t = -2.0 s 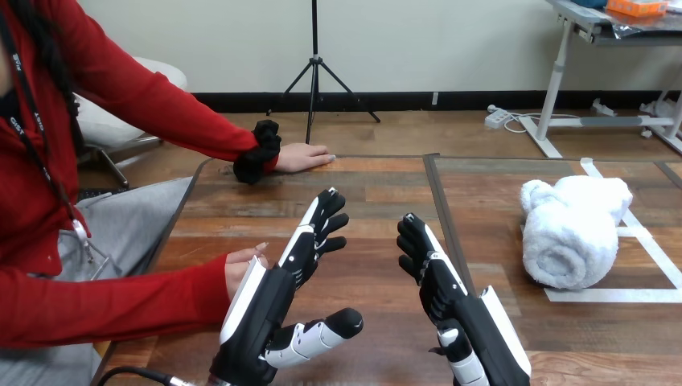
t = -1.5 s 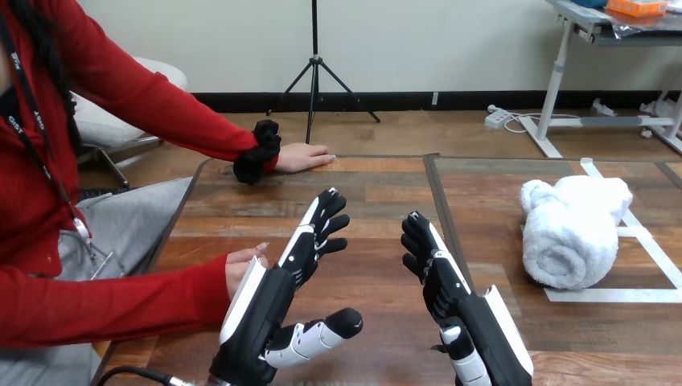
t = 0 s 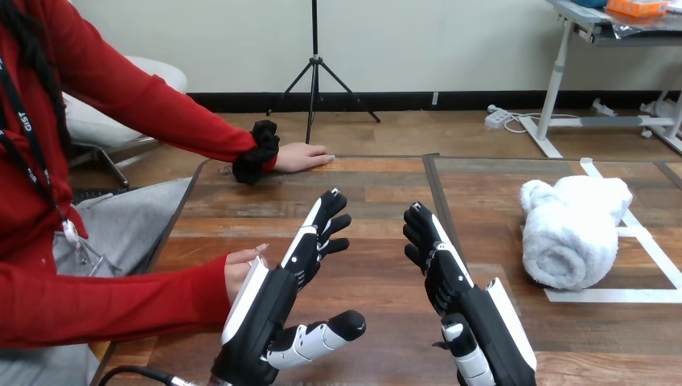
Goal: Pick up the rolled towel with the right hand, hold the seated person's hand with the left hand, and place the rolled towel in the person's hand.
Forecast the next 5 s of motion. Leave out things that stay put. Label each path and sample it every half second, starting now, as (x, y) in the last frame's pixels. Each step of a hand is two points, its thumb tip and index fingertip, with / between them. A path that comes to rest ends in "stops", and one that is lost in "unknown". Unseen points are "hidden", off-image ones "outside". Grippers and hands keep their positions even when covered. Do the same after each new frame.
right robot hand: (452, 319)/(417, 205) (457, 316)/(423, 204) (467, 311)/(437, 200) (485, 296)/(469, 186) (517, 247)/(544, 145) (547, 197)/(619, 103) (575, 154)/(671, 79) (597, 126)/(680, 81) (611, 110)/(680, 91) (624, 94)/(680, 101) (609, 121)/(670, 129)
human hand on the left: (266, 246)/(273, 263) (266, 246)/(273, 263) (267, 247)/(273, 264) (269, 248)/(277, 263) (280, 247)/(290, 259) (288, 248)/(298, 259) (291, 244)/(297, 260) (292, 243)/(296, 259) stops

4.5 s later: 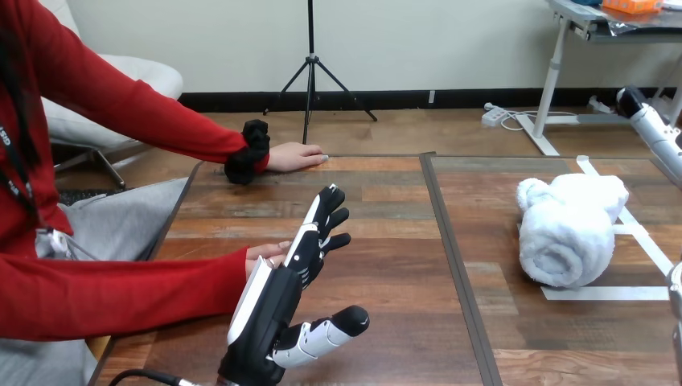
left robot hand: (364, 317)/(335, 187) (365, 322)/(334, 192) (366, 327)/(333, 198) (367, 329)/(333, 201) (367, 329)/(333, 201) (360, 334)/(327, 206) (351, 340)/(318, 211) (345, 345)/(311, 215) (338, 351)/(304, 219) (337, 352)/(299, 214) (332, 355)/(294, 215)
right robot hand: (624, 94)/(680, 101) (609, 121)/(670, 129) (594, 149)/(657, 156) (584, 168)/(642, 179) (576, 182)/(626, 198) (570, 184)/(622, 200) (564, 185)/(622, 200) (560, 190)/(619, 202) (556, 195)/(617, 205) (545, 199)/(605, 207) (532, 191)/(590, 203)
human hand on the right: (327, 158)/(322, 150) (327, 158)/(322, 150) (327, 158)/(322, 149) (327, 157)/(322, 149) (327, 157)/(322, 149) (327, 154)/(321, 146) (323, 152)/(317, 148) (306, 160)/(299, 171) (289, 168)/(280, 194) (286, 182)/(279, 200) (283, 183)/(277, 202)

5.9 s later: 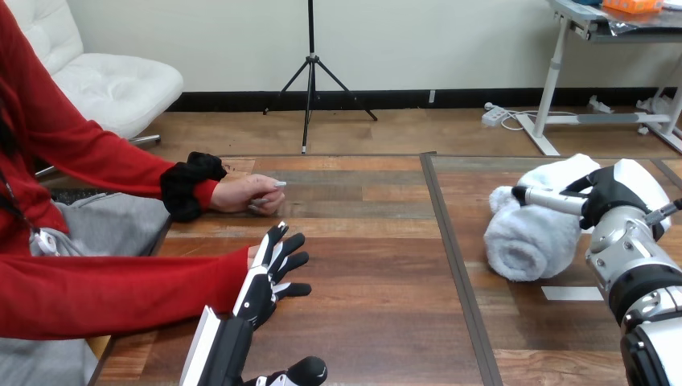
rolled white towel: (540, 219) (534, 219) (530, 219) (529, 219) (529, 218) (530, 218) (531, 218) (525, 218) (524, 223) stops
left robot hand: (321, 366)/(283, 224) (324, 367)/(280, 221) (335, 371)/(293, 223) (335, 363)/(295, 218) (335, 362)/(297, 216) stops
right robot hand: (515, 192)/(561, 192) (517, 212)/(562, 192) (515, 218)/(551, 193) (512, 218)/(548, 193) (507, 219)/(552, 193) (502, 219)/(558, 193) (499, 224)/(559, 194) (503, 232)/(552, 193) (505, 228)/(546, 197) stops

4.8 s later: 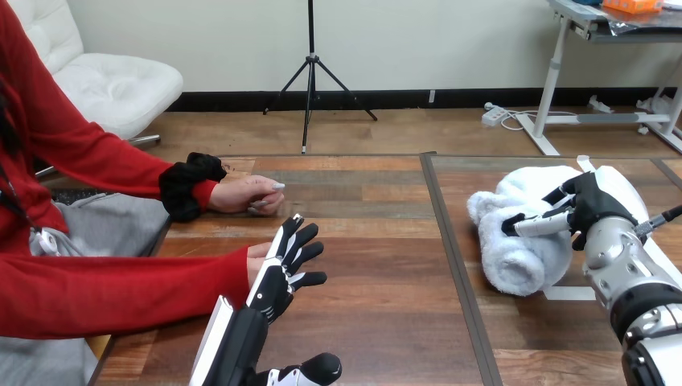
rolled white towel: (526, 226) (523, 227) (519, 224) (507, 215) (496, 206) (485, 200) (475, 195) (459, 192) (439, 192) (422, 199) (403, 203)
left robot hand: (337, 364)/(298, 215) (340, 366)/(305, 218) (336, 364)/(300, 216) (328, 363)/(295, 218) (319, 360)/(289, 218) (314, 351)/(277, 210) (311, 340)/(264, 201) (306, 324)/(256, 185) (297, 306)/(247, 168) (277, 296)/(226, 161) (261, 296)/(215, 161)
right robot hand: (504, 227)/(543, 199) (499, 226)/(539, 199) (492, 224)/(534, 198) (480, 223)/(521, 195) (468, 220)/(509, 190) (458, 221)/(497, 190) (447, 223)/(486, 190) (433, 228)/(471, 193) (416, 235)/(454, 199) (403, 249)/(440, 209) (389, 260)/(422, 216)

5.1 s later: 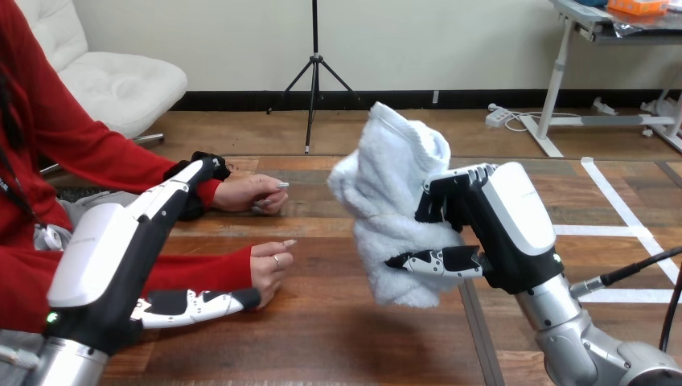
rolled white towel: (400, 204) (385, 195) (377, 203) (382, 203) (382, 195) (382, 188) (394, 183) (390, 190) stops
left robot hand: (258, 296)/(213, 161) (233, 310)/(211, 174) (218, 317)/(207, 187) (209, 329)/(205, 209) (200, 338)/(192, 227) (192, 347)/(180, 244) (187, 344)/(175, 245) (187, 338)/(174, 239) (191, 334)/(175, 234) (195, 330)/(176, 230) (200, 327)/(183, 229)
right robot hand: (386, 262)/(419, 218) (374, 259)/(410, 213) (371, 274)/(408, 225) (375, 275)/(416, 227) (373, 274)/(418, 226) (371, 273)/(420, 224) (377, 273)/(430, 226) (377, 285)/(429, 236) stops

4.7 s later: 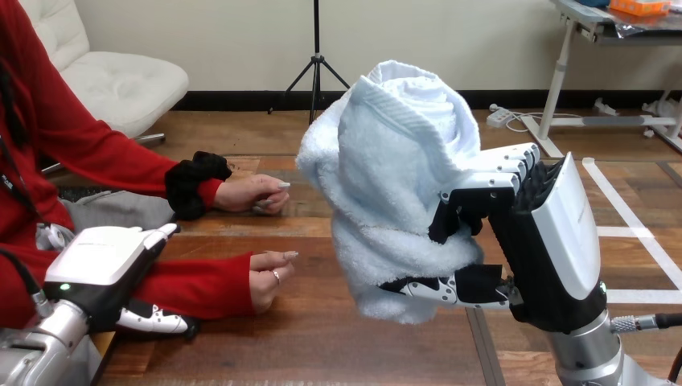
rolled white towel: (394, 190) (393, 192) (390, 192) (390, 192) (388, 193) (387, 194) (387, 195) (389, 197) (391, 203) (394, 206) (395, 208)
left robot hand: (196, 328)/(177, 228) (202, 326)/(186, 230) (207, 325)/(196, 242) (208, 323)/(204, 251) (208, 321)/(205, 255) (205, 319)/(202, 255) (200, 316)/(198, 253) (197, 315)/(196, 252) (198, 315)/(198, 252) (202, 317)/(199, 254) (202, 323)/(198, 256)
human hand on the left: (296, 254)/(293, 270) (296, 255)/(293, 271) (297, 255)/(294, 271) (298, 255)/(294, 271) (302, 256)/(297, 271) (307, 259)/(300, 274) (311, 263)/(303, 277) (312, 263)/(303, 276) (311, 260)/(303, 274) stops

